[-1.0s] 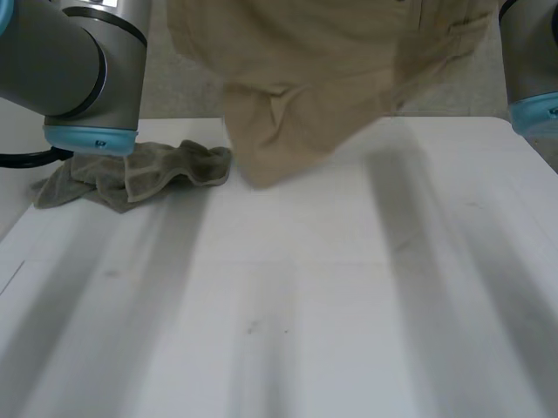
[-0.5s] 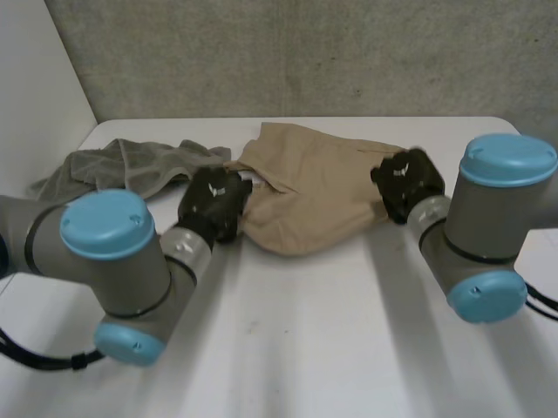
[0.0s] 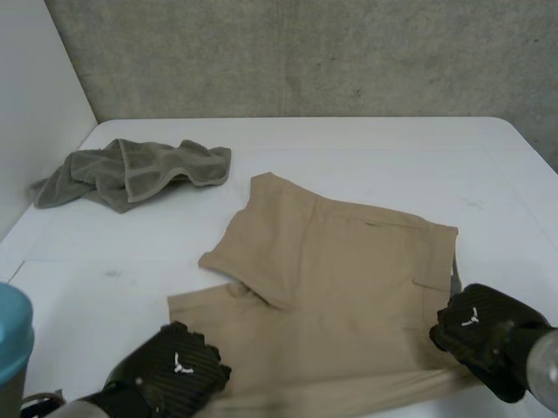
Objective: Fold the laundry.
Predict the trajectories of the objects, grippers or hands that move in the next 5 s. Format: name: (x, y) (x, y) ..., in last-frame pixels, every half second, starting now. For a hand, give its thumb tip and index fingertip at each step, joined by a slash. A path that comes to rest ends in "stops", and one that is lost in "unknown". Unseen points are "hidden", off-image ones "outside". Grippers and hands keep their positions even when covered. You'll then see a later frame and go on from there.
khaki shorts: (330, 303) (332, 280) (334, 257) (337, 243) (363, 249) (399, 258) stops
left robot hand: (216, 390)/(228, 372) (231, 336)/(249, 291) (246, 281)/(271, 210) (253, 252)/(282, 167) (250, 255)/(277, 171) (253, 243)/(277, 155) (259, 224)/(279, 132) (262, 230)/(282, 140) (262, 234)/(283, 144) (263, 238)/(285, 149) (265, 241)/(287, 152)
right robot hand: (443, 347)/(433, 334) (444, 329)/(430, 295) (445, 312)/(427, 256) (455, 289)/(438, 236) (447, 244)/(436, 218) (441, 225)/(426, 193) (506, 273)/(487, 213) (523, 270)/(509, 239) (542, 272)/(524, 227) (546, 273)/(529, 229) (544, 256)/(530, 231)

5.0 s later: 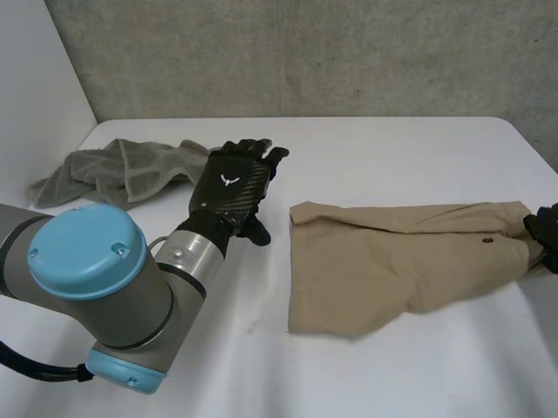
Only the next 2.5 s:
khaki shorts: (401, 259) (357, 257) (347, 271) stops
left robot hand: (265, 241)/(287, 152) (262, 232)/(283, 139) (271, 199)/(290, 101) (310, 303)/(322, 233) (285, 245)/(323, 157) (303, 261)/(370, 161)
right robot hand: (544, 256)/(530, 231) (324, 244)/(310, 237) (383, 226)/(357, 138) (388, 286)/(362, 222) (411, 251)/(400, 175) (395, 314)/(386, 240)

